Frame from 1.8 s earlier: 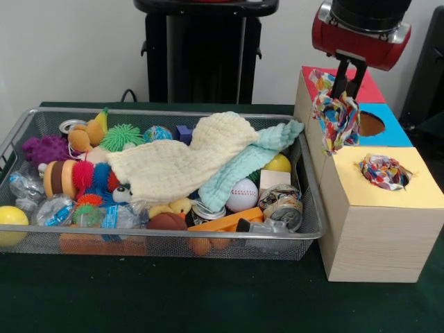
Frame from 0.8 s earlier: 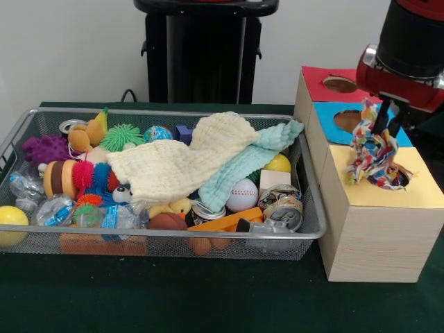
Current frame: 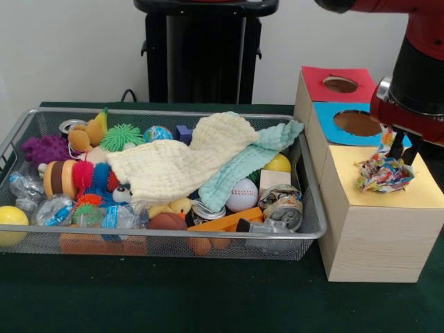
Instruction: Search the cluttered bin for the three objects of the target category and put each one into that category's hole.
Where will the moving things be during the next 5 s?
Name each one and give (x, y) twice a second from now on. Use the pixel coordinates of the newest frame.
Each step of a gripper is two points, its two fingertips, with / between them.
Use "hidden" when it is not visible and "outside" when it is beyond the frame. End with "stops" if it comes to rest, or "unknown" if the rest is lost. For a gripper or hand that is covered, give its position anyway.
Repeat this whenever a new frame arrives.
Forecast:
crumpled colourful paper: (386, 169) (388, 166) (387, 153) (382, 141) (382, 144) (383, 147) (383, 149) (383, 151) (384, 160) (383, 171) (379, 182)
gripper: (391, 166)/(391, 166) (389, 164)/(389, 164) (385, 138)/(385, 138) (380, 133)/(380, 133) (377, 137)/(377, 137) (379, 139)/(379, 139) (379, 144)/(379, 144) (381, 145)/(381, 145) (385, 153)/(385, 153) (374, 184)/(374, 184) (366, 206)/(366, 206)

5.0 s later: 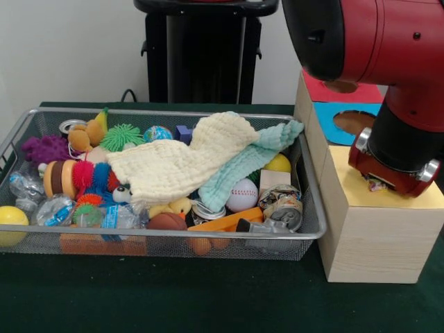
gripper: (365, 207)/(365, 207) (365, 208)/(365, 208) (361, 198)/(361, 198) (363, 170)/(363, 170) (362, 177)/(362, 177) (361, 180)/(361, 180) (356, 197)/(356, 197) (365, 200)/(365, 200) (381, 199)/(375, 196) (386, 202)/(364, 192) (386, 202)/(364, 192)

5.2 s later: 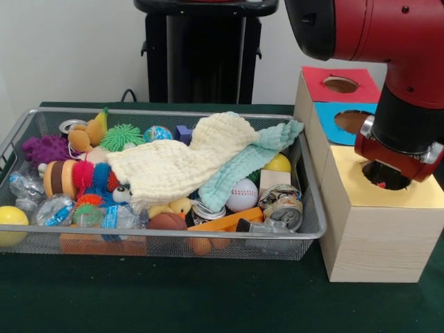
crumpled colourful paper: (382, 187) (382, 186) (382, 185) (382, 180) (382, 178) (382, 178) (386, 182) stops
gripper: (385, 202)/(366, 193) (377, 197)/(377, 197) (378, 196)/(378, 196) (386, 190)/(386, 190) (389, 188)/(389, 188) (389, 188)/(389, 188) (394, 190)/(368, 178) (394, 190)/(368, 178) (394, 190)/(368, 178) (394, 188)/(368, 176) (395, 183)/(369, 171)

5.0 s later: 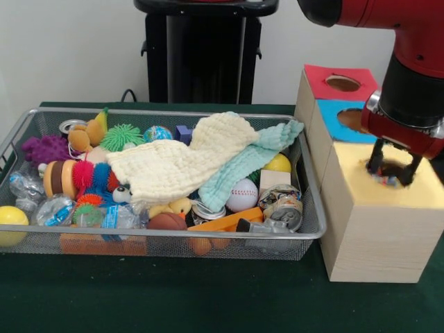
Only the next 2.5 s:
gripper: (395, 183)/(369, 171) (396, 164)/(396, 164) (413, 158)/(413, 158) (404, 120)/(404, 120) (354, 86)/(354, 86) (279, 63)/(279, 63)

